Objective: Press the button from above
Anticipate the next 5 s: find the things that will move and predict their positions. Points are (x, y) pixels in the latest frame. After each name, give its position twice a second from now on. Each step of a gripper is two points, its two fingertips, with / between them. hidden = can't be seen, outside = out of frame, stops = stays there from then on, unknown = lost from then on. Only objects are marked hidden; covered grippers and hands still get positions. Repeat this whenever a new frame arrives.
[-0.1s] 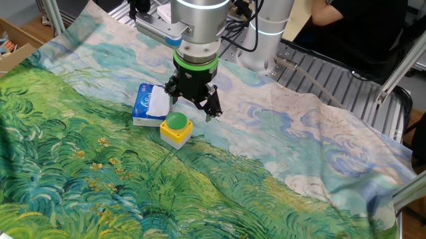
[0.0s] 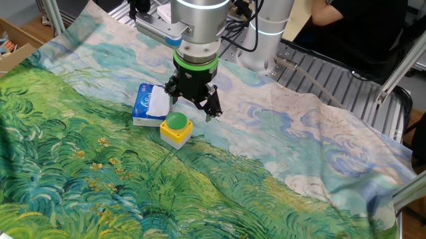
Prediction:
gripper: (209, 119)/(176, 102) (209, 119)/(176, 102) (209, 119)/(176, 102) (209, 119)/(176, 102) (209, 119)/(176, 102) (206, 120)/(179, 104) (197, 118)/(187, 109) (192, 114)/(192, 114) (191, 111)/(191, 111) (188, 108)/(188, 108) (186, 103)/(186, 103)

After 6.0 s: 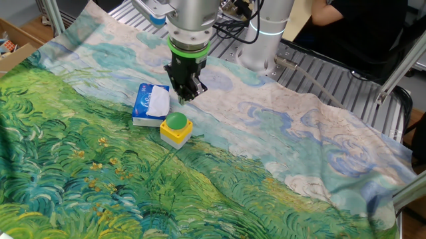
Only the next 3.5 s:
gripper: (183, 102)/(183, 102) (184, 102)/(184, 102) (182, 109)/(182, 109) (181, 115)/(181, 115) (183, 117)/(183, 117) (182, 120)/(182, 120) (182, 119)/(182, 119) (184, 115)/(184, 115)

